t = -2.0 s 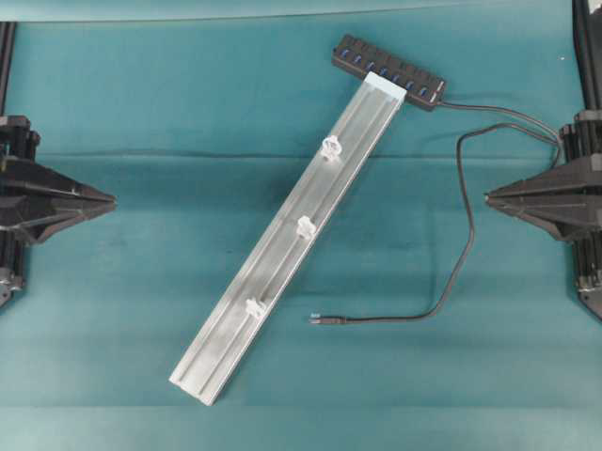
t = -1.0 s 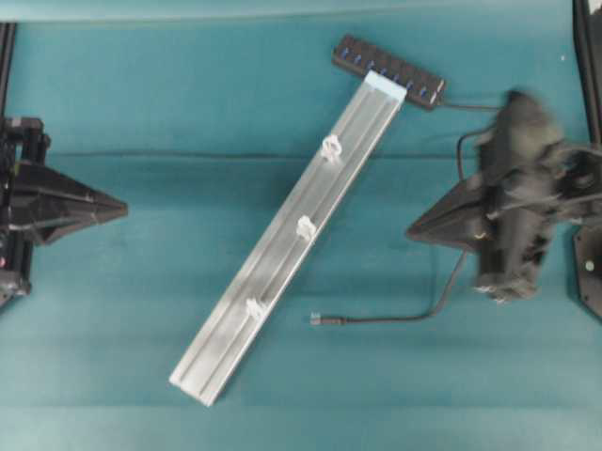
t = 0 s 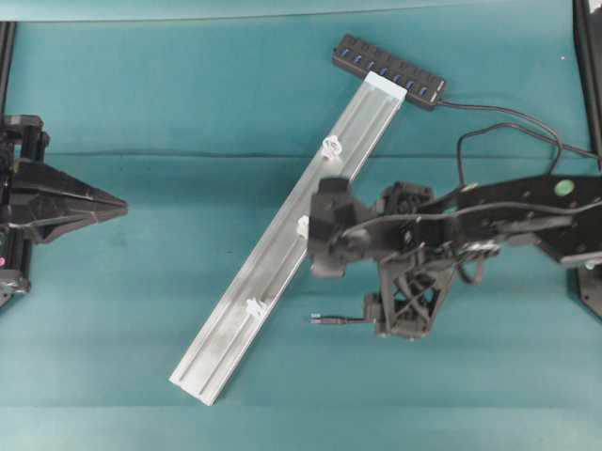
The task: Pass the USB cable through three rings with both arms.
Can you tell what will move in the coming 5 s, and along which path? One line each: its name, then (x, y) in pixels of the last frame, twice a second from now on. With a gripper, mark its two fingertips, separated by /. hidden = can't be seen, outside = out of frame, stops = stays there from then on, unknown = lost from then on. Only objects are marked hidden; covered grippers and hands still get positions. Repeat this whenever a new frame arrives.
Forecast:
black USB cable: (467, 203) (467, 203) (467, 203) (467, 203) (467, 203) (467, 203) (467, 202) (469, 201) (483, 190) (490, 150) (497, 108)
robot's left gripper: (118, 206)/(118, 206) (118, 206)/(118, 206) (118, 207)/(118, 207) (118, 207)/(118, 207) (118, 207)/(118, 207) (118, 206)/(118, 206) (118, 206)/(118, 206) (117, 206)/(117, 206) (108, 205)/(108, 205) (104, 203)/(104, 203) (102, 190)/(102, 190)
robot's right gripper: (366, 315)/(369, 251) (359, 336)/(359, 275) (349, 346)/(349, 289) (356, 347)/(355, 292) (360, 345)/(358, 310) (361, 331)/(360, 321) (361, 331)/(360, 321) (363, 327)/(362, 316) (363, 278)/(363, 267) (405, 177)/(403, 166) (409, 85)/(405, 75)

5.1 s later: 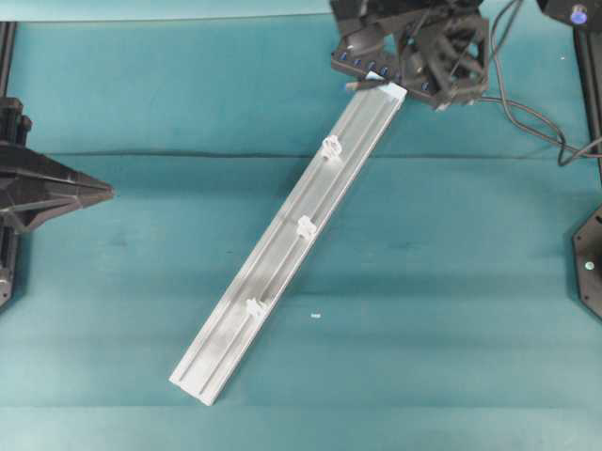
black USB cable: (499, 101) (502, 103) (501, 105) (497, 105) (491, 105) (486, 106) stops
robot's left gripper: (103, 188)/(103, 188) (113, 184)/(113, 184) (116, 184)/(116, 184) (140, 193)/(140, 193) (139, 191)/(139, 191) (146, 184)/(146, 184) (206, 135)/(208, 146) (255, 128)/(274, 179) (298, 127)/(320, 172) (314, 139)/(340, 175) (319, 139)/(344, 174)
robot's right gripper: (409, 77)/(405, 67) (418, 68)/(412, 59) (405, 81)/(399, 73) (386, 97)/(379, 90) (366, 116)/(358, 109) (355, 133)/(348, 126) (350, 137)/(343, 129) stops

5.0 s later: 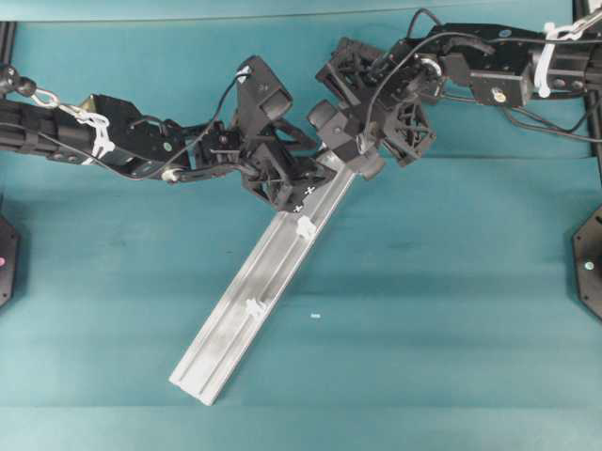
black USB cable: (483, 106) (483, 106) (483, 106) (479, 107) (473, 109) (465, 111) (460, 114) (458, 115) (457, 116) stops
robot's left gripper: (319, 139)/(344, 173) (331, 157)/(334, 162) (330, 158)/(333, 162) (329, 158)/(332, 163) (319, 160)/(322, 164) (311, 178)/(314, 182) (313, 183)/(316, 187) (313, 183)/(316, 187) (311, 183)/(314, 187) (296, 164)/(323, 204) (255, 191)/(276, 239)
robot's right gripper: (346, 139)/(339, 131) (346, 140)/(339, 132) (345, 139)/(338, 131) (347, 149)/(326, 112) (360, 151)/(337, 98) (359, 161)/(340, 105) (340, 180)/(318, 133) (324, 162)/(320, 154) (328, 166)/(324, 159) (332, 169)/(327, 162) (342, 180)/(336, 174)

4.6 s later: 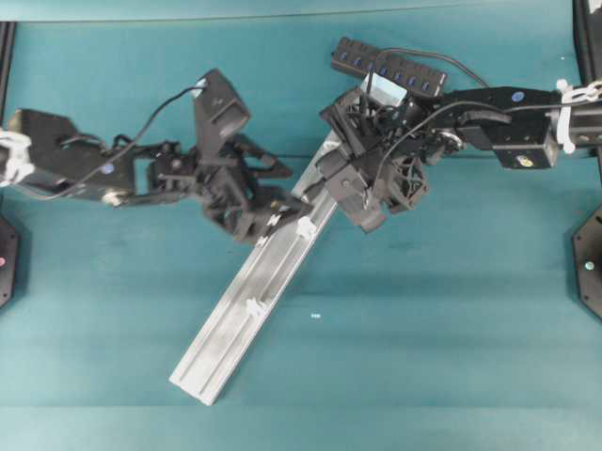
black USB cable: (455, 116) (453, 119) (451, 120) (449, 122) (444, 123) (433, 125) (423, 126) stops
robot's left gripper: (295, 166)/(320, 207) (242, 192)/(261, 241) (188, 192)/(195, 246) (182, 194)/(188, 248) (182, 195)/(188, 248) (183, 196)/(190, 249) (204, 207)/(214, 255) (249, 207)/(267, 244) (277, 215)/(297, 250) (283, 218)/(303, 252) (292, 221)/(312, 254)
robot's right gripper: (335, 171)/(330, 164) (342, 181)/(336, 174) (343, 184)/(338, 178) (338, 185)/(332, 179) (335, 193)/(329, 187) (326, 209)/(320, 203) (317, 218)/(311, 212) (315, 216)/(309, 210) (312, 214)/(307, 207) stops

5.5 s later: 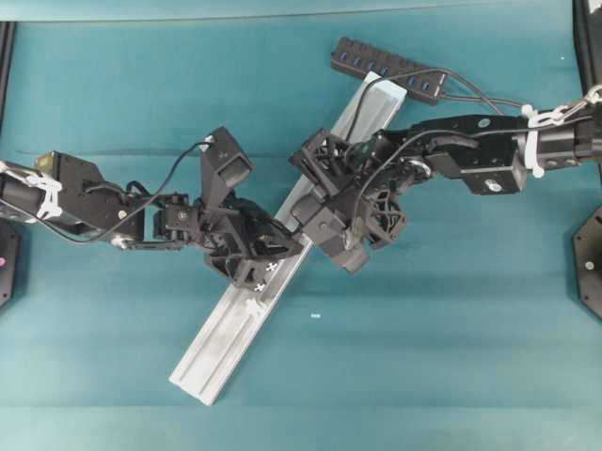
black USB cable: (423, 126) (423, 126) (423, 126) (421, 123) (418, 117) (418, 114) stops
robot's left gripper: (302, 238)/(306, 245) (302, 238)/(306, 245) (301, 240)/(304, 245) (290, 252)/(293, 256) (281, 266)/(283, 271) (273, 274)/(276, 279) (273, 270)/(275, 274) (272, 266)/(275, 271) stops
robot's right gripper: (311, 214)/(305, 208) (309, 213)/(304, 207) (321, 224)/(301, 202) (329, 227)/(298, 178) (334, 234)/(313, 180) (323, 256)/(300, 202) (306, 261)/(281, 210) (302, 264)/(284, 230) (292, 260)/(277, 234) (286, 258)/(281, 250) (286, 256)/(280, 248)

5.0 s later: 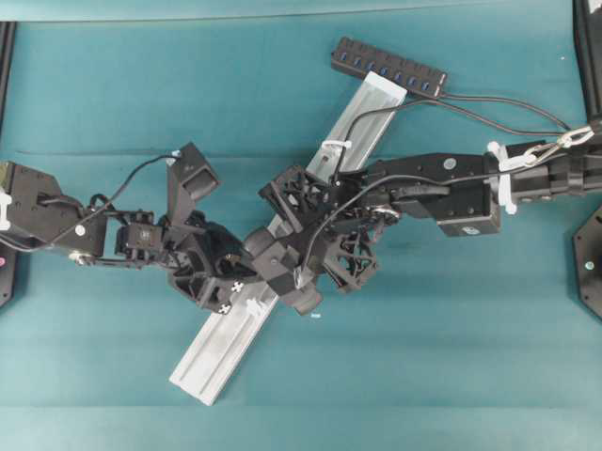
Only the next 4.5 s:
black USB cable: (418, 109) (417, 109) (415, 108) (413, 111) (408, 118) (402, 127) (397, 133) stops
robot's left gripper: (272, 261)/(274, 266) (257, 240)/(278, 274) (199, 260)/(208, 303) (161, 260)/(168, 291) (166, 267)/(174, 299) (165, 268)/(173, 300) (184, 276)/(197, 308) (227, 311)/(244, 347) (235, 311)/(251, 349) (246, 305)/(262, 343)
robot's right gripper: (286, 256)/(280, 248) (285, 255)/(279, 248) (287, 251)/(280, 245) (294, 263)/(286, 257) (280, 277)/(272, 272) (261, 300)/(254, 294) stops

